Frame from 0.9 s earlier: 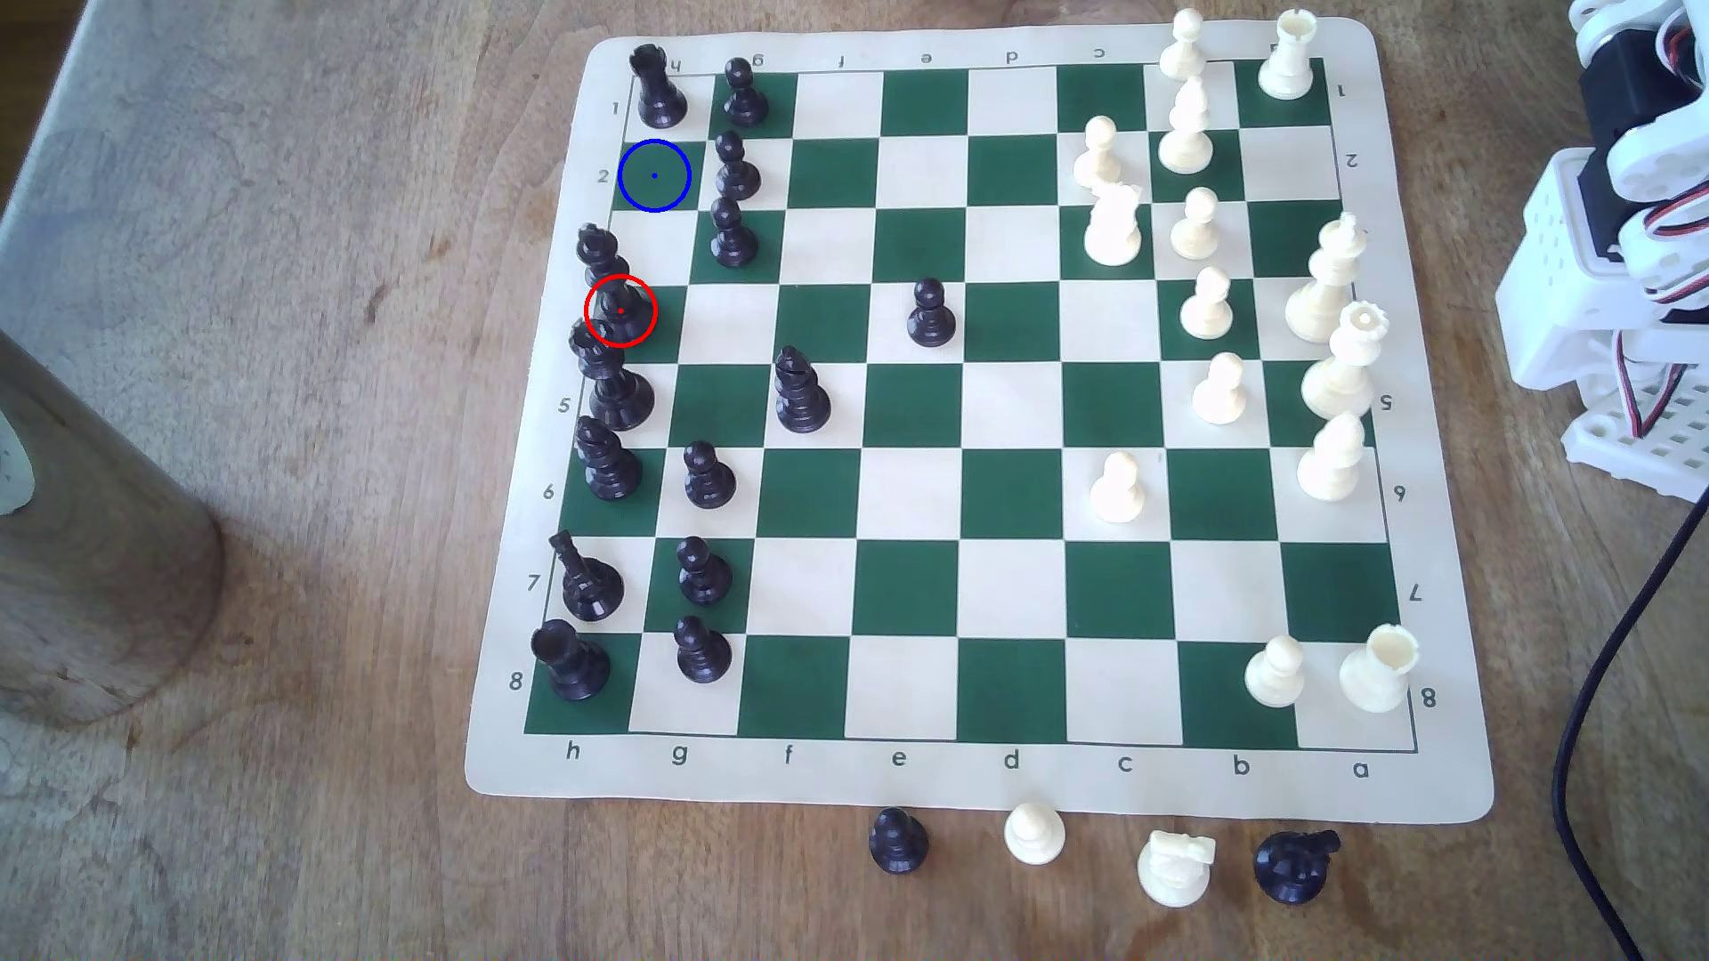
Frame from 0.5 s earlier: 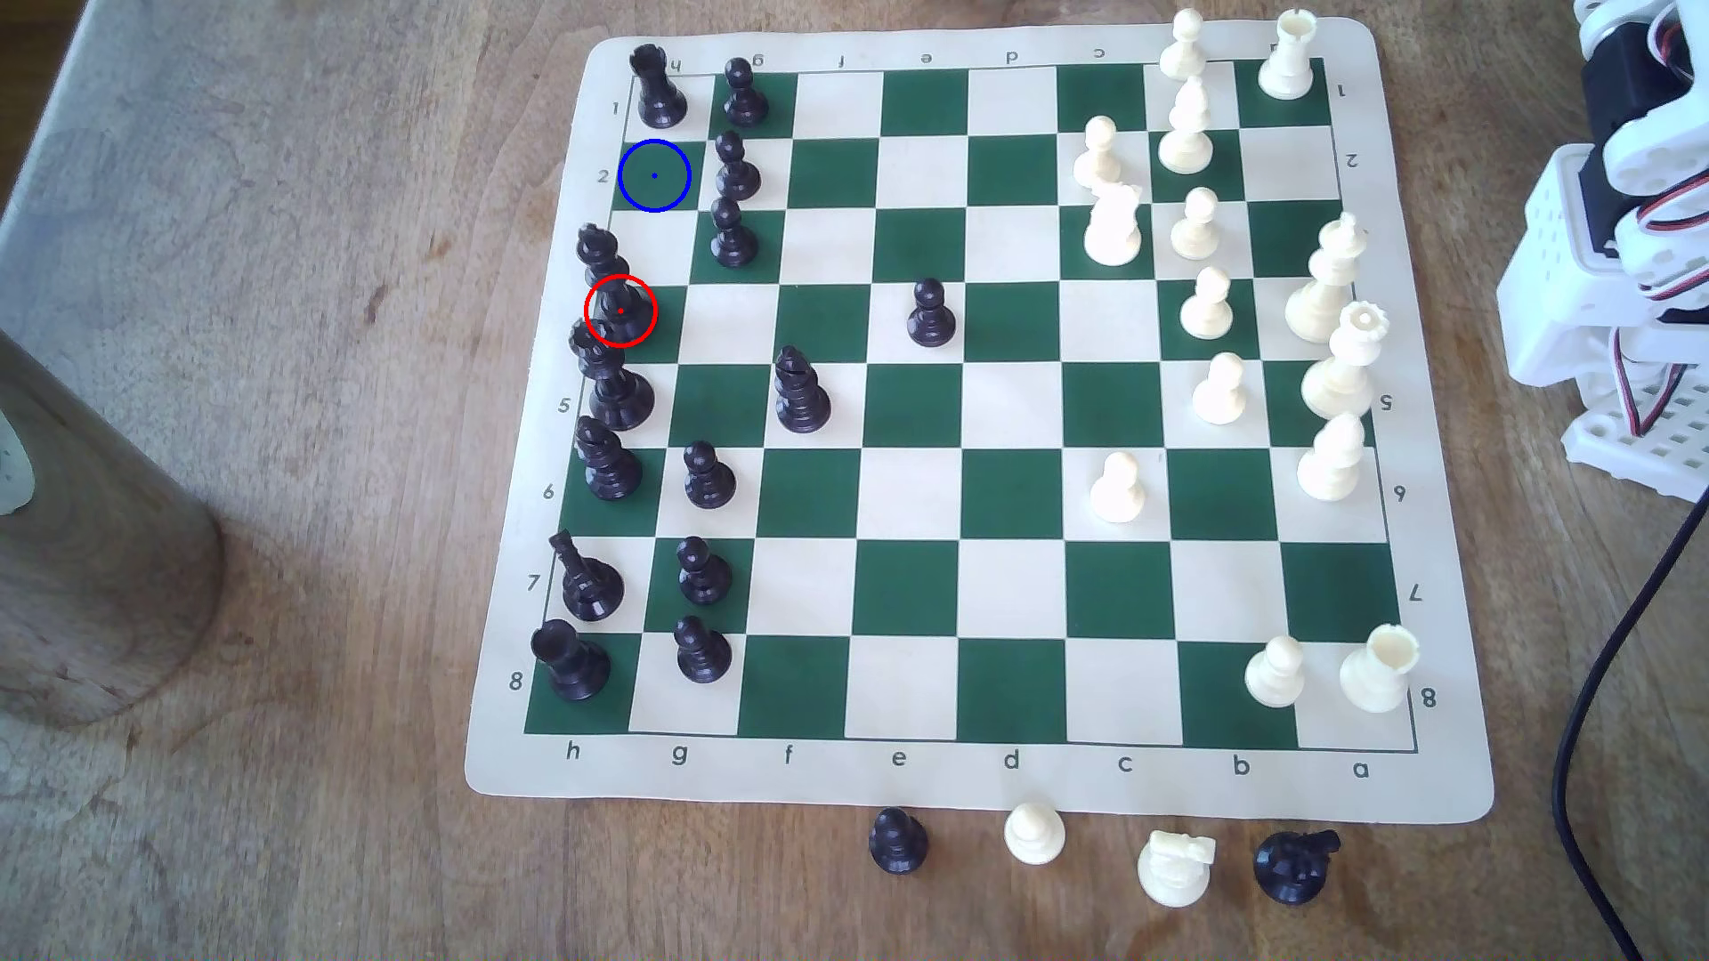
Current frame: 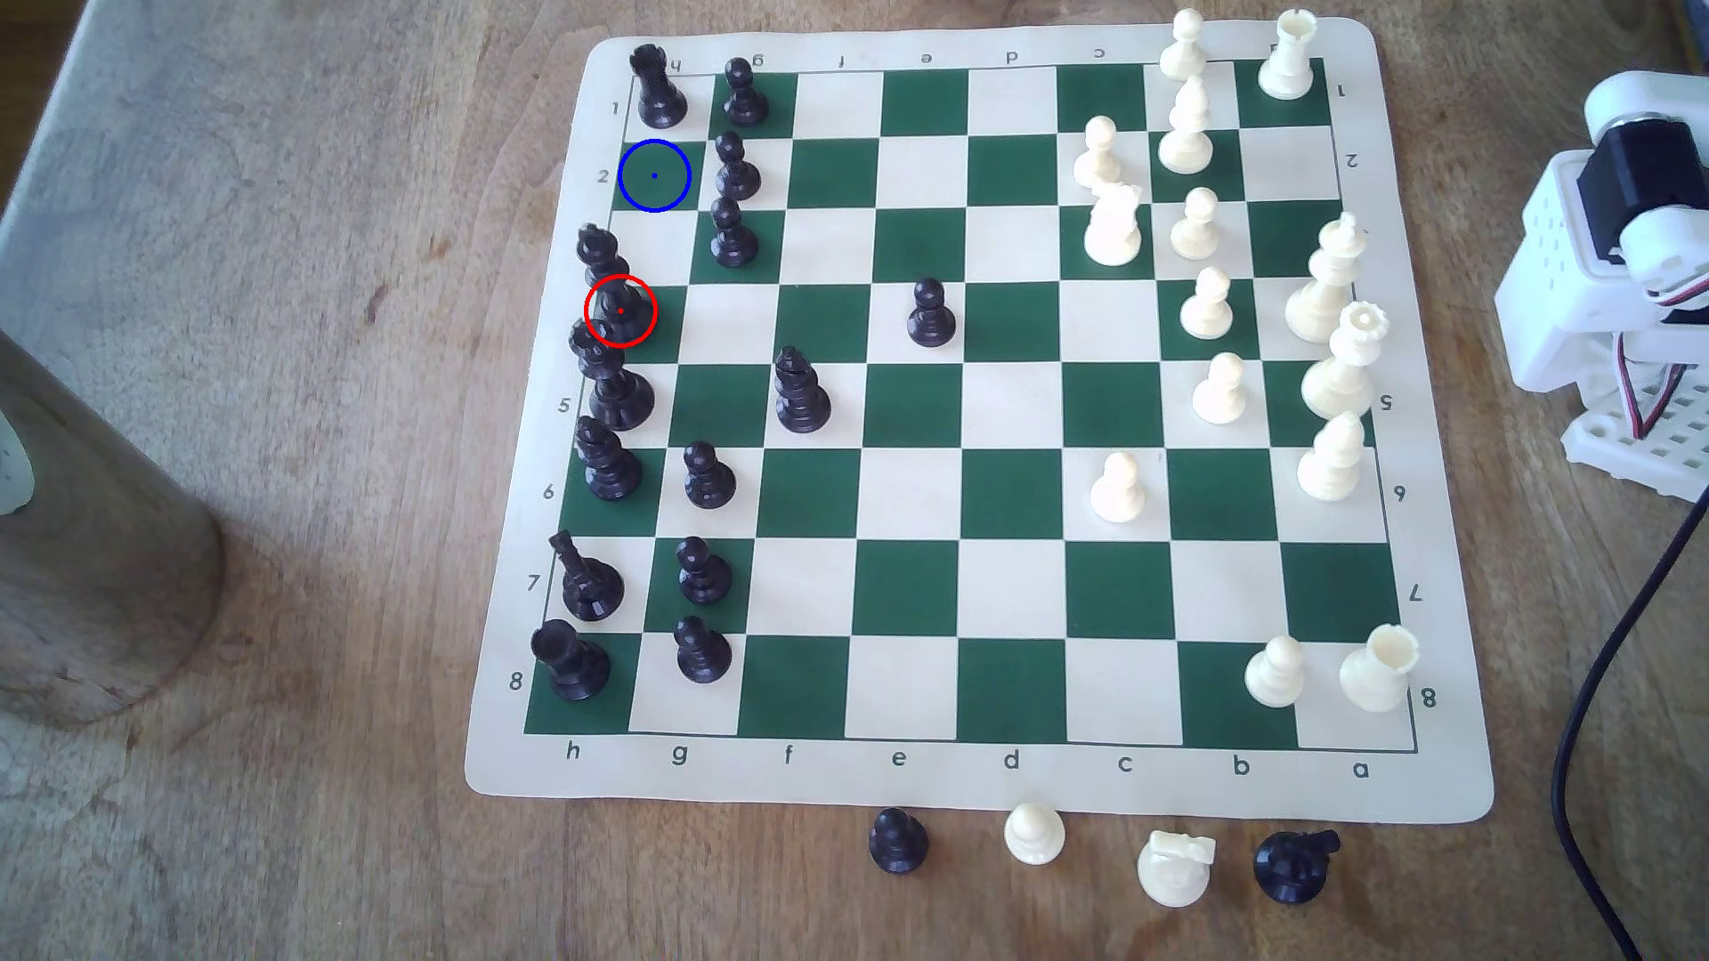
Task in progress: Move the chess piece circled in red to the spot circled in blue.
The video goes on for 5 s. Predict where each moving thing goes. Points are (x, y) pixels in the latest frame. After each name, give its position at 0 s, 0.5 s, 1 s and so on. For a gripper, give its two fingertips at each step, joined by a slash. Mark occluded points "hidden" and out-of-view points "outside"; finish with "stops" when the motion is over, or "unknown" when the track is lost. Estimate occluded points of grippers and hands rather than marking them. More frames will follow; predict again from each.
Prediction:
tall black chess piece: (611, 286) (611, 286) (611, 286) (611, 286) (611, 286) (611, 286) (611, 286) (611, 286) (611, 284) (609, 272) (594, 120)
gripper: outside outside (874, 53)/(874, 17) (659, 130)/(667, 100) (571, 179)/(585, 151) (589, 221)/(608, 186) (578, 249)/(596, 214) (579, 267)/(595, 235) (585, 281)/(592, 267) (580, 277)/(586, 264) (553, 95)/(562, 83)

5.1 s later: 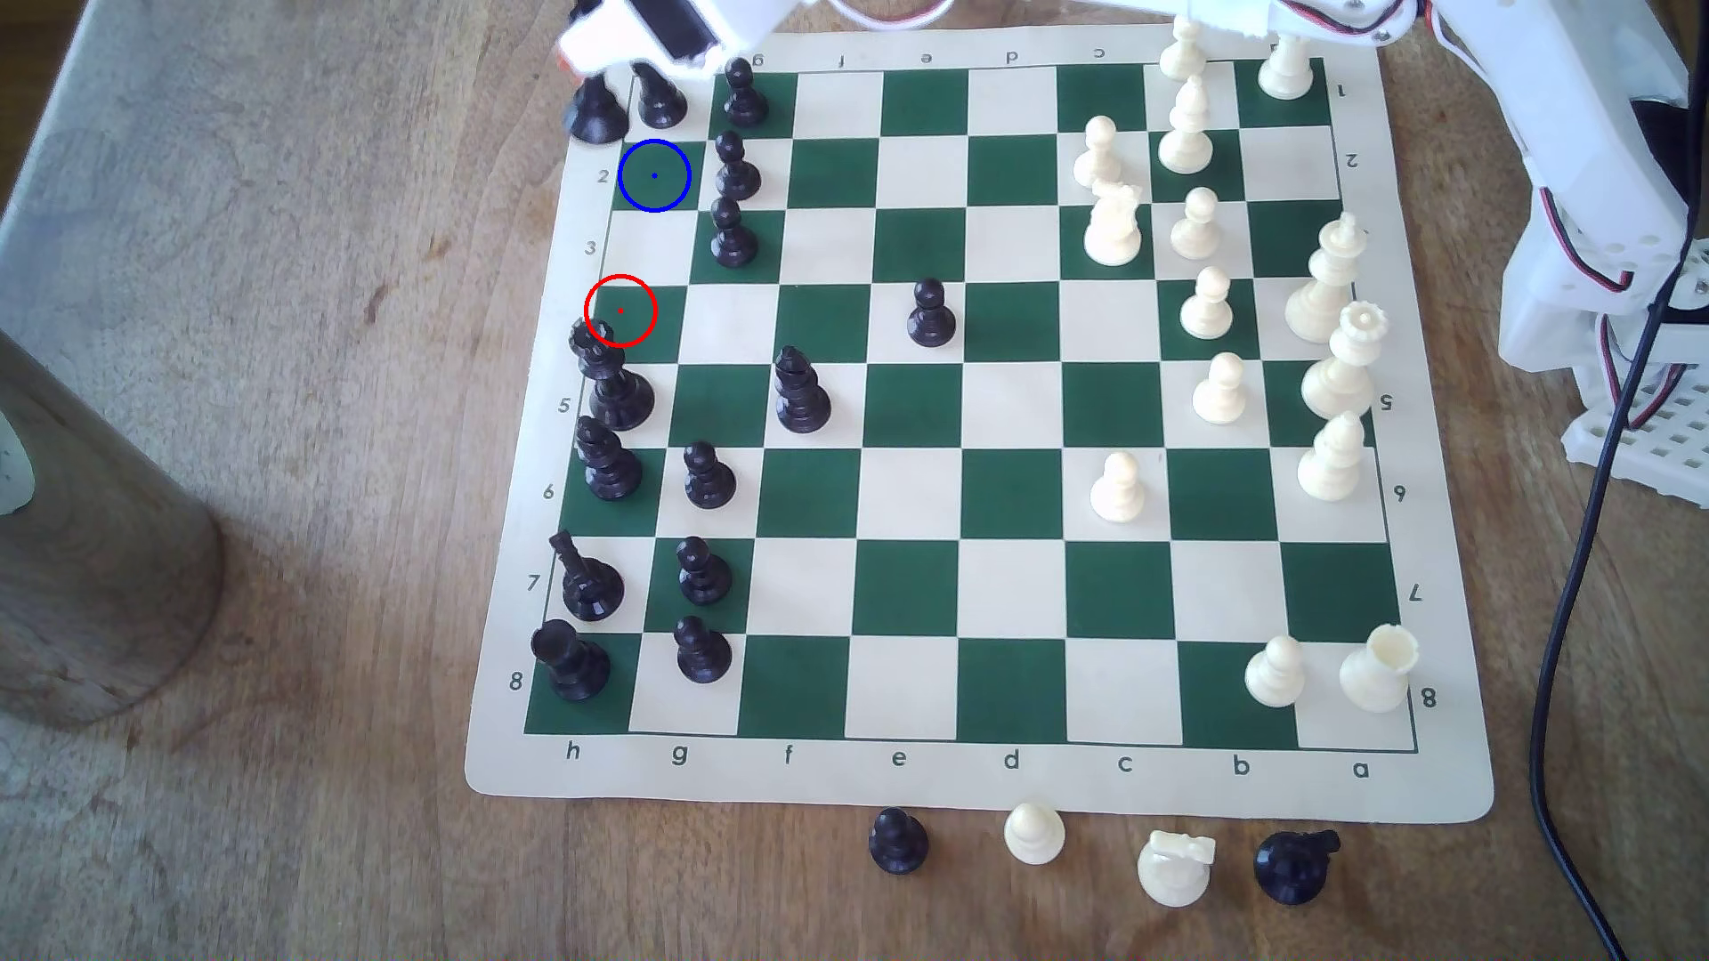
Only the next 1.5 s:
tall black chess piece: (590, 83) (616, 59) (635, 112) (644, 141)
gripper: (567, 62)/(576, 51) (598, 59)/(608, 49) (609, 106)/(617, 95) (617, 123)/(625, 112)

